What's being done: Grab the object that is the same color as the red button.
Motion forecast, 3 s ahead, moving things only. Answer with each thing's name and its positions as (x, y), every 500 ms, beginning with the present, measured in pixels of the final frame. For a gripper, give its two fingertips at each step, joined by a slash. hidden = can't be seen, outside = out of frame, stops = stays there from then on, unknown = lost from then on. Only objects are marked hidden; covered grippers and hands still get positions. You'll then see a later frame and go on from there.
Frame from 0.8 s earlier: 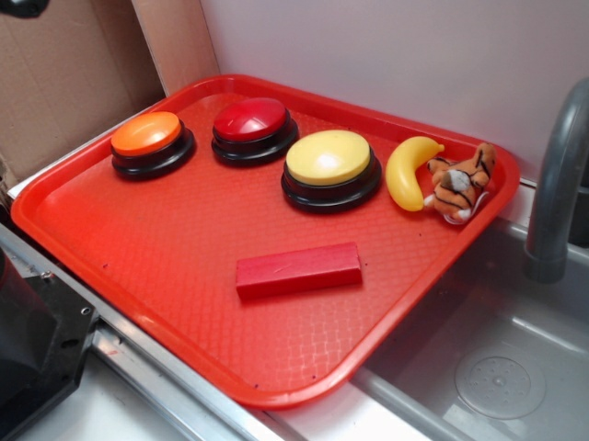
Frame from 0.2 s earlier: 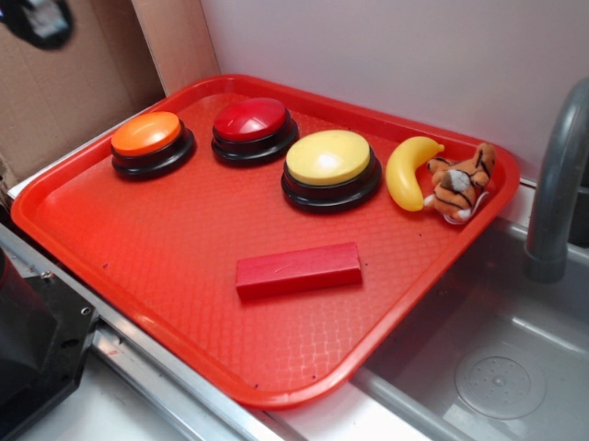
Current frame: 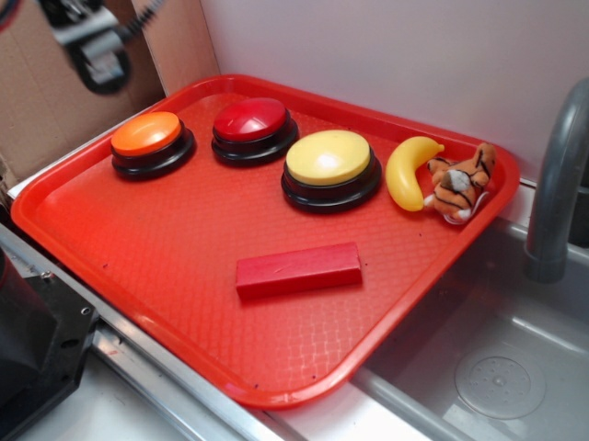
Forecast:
red rectangular block: (299, 271) (299, 271) (299, 274) (299, 281) (300, 280) (239, 190) (202, 135)
robot's right gripper: (82, 33)/(108, 63) (234, 118)/(245, 170) (298, 207)/(306, 262) (318, 259)/(323, 315) (316, 262)/(322, 300) (257, 193)/(275, 225) (152, 72)/(186, 84)

